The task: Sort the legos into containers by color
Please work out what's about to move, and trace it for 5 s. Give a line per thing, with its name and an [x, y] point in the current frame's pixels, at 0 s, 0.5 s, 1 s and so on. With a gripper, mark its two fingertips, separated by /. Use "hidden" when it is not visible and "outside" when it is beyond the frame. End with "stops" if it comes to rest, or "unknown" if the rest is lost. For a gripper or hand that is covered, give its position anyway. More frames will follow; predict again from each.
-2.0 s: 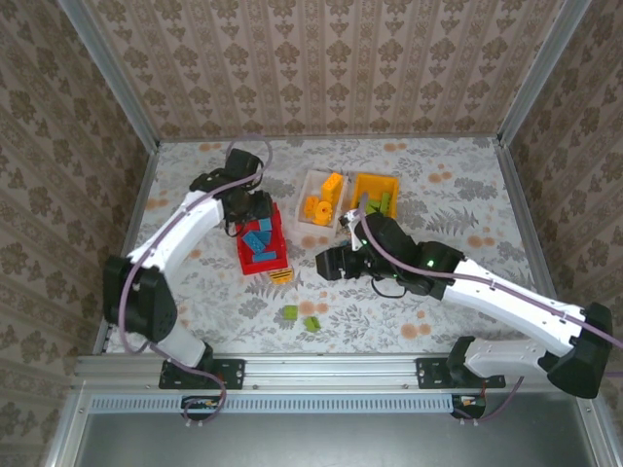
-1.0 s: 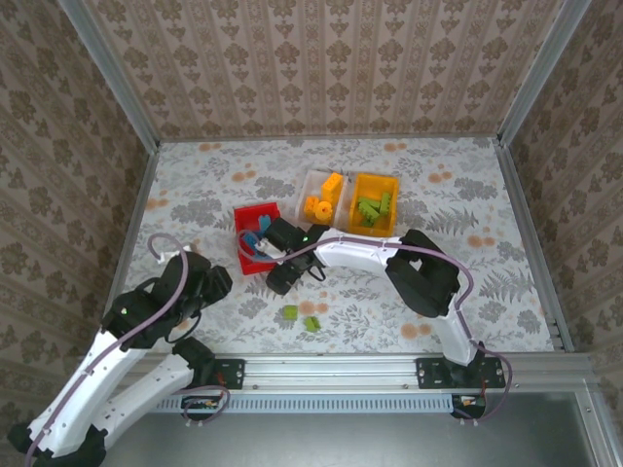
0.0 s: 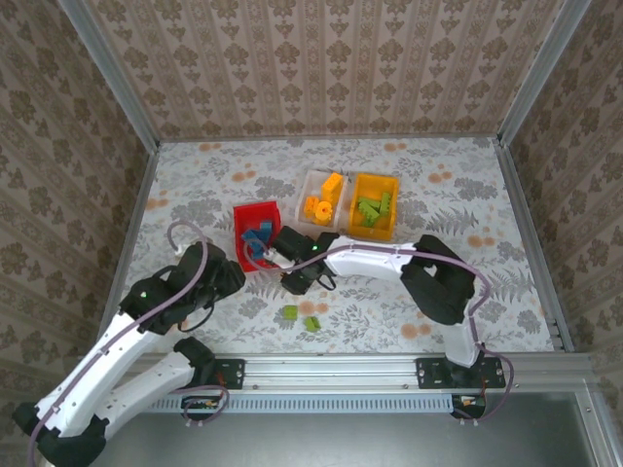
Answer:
robot's left gripper: [222, 281]/[237, 274] [253, 250]/[269, 246] [267, 233]/[283, 229] [268, 233]/[284, 229] [251, 253]/[268, 249] [241, 290]/[258, 286] [245, 313]/[260, 308] [251, 326]/[265, 320] [279, 288]/[294, 284] [327, 234]/[345, 235] [334, 241]/[356, 244]
robot's right gripper: [291, 286]/[295, 280] [305, 214]/[313, 211] [313, 186]/[320, 186] [308, 183]/[321, 184] [310, 210]/[327, 206] [305, 332]/[328, 314] [304, 333]/[322, 321] [309, 325]/[318, 320] [350, 250]/[358, 249] [369, 195]/[377, 196] [365, 186]/[383, 188]

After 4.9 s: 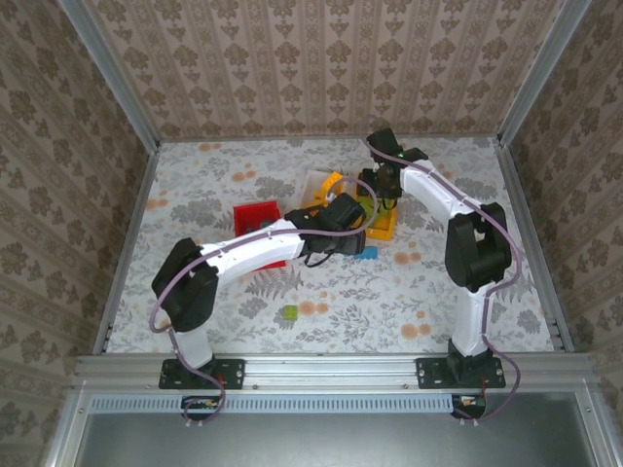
long blue lego: [365, 252] [365, 252] hidden hidden hidden hidden [263, 235] [267, 238] stops
robot's left gripper: [334, 239]/[356, 242] [339, 246]/[362, 245] [356, 236]/[372, 254] [356, 248]/[366, 268] [365, 256]/[368, 264] [300, 226]/[308, 229] [255, 226]/[263, 225] [255, 228]/[270, 224] [237, 234]/[259, 226] [195, 286]/[215, 274] [194, 291]/[214, 279]
robot's right gripper: [364, 191]/[381, 193] [388, 200]/[409, 202] [421, 217]/[446, 220] [425, 228]/[448, 232] [424, 231]/[446, 235] [383, 242]/[404, 240] [325, 257]/[346, 249] [310, 277]/[332, 268] [290, 329]/[309, 305] [289, 324]/[300, 301] [292, 316]/[296, 306]

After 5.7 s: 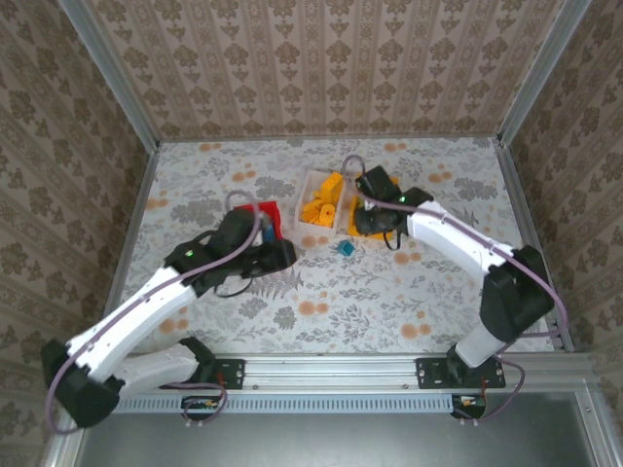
small blue lego: [346, 248] hidden hidden hidden hidden hidden hidden hidden hidden [258, 223] [258, 223]
robot's left gripper: [272, 262]/[292, 256] [327, 242]/[350, 245] [344, 230]/[370, 238] [335, 237]/[363, 240] [331, 244]/[358, 249] [335, 248]/[355, 254] [341, 250]/[353, 255] [306, 243]/[319, 245] [243, 218]/[255, 216] [243, 217]/[265, 214] [193, 218]/[227, 203]
robot's right gripper: [362, 225]/[372, 223] [371, 199]/[381, 198] [370, 196]/[387, 195] [386, 184]/[408, 184] [400, 210]/[423, 213] [397, 214]/[419, 218] [399, 216]/[421, 220] [373, 237]/[392, 236] [322, 254]/[341, 247] [316, 249]/[337, 242] [393, 203]/[433, 209]

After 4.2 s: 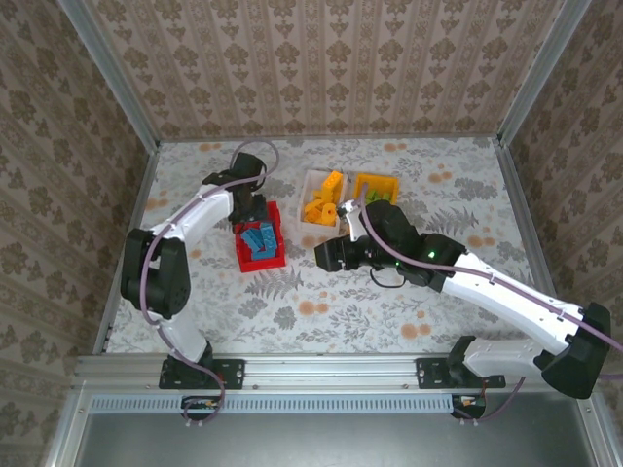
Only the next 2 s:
robot's left gripper: [244, 218]/[259, 215] [240, 210]/[265, 205] [167, 245]/[203, 230] [175, 244]/[209, 238] [182, 228]/[216, 224]
robot's right gripper: [316, 253]/[335, 246] [322, 241]/[349, 235] [420, 216]/[460, 222] [421, 223]/[455, 225] [424, 216]/[458, 220]

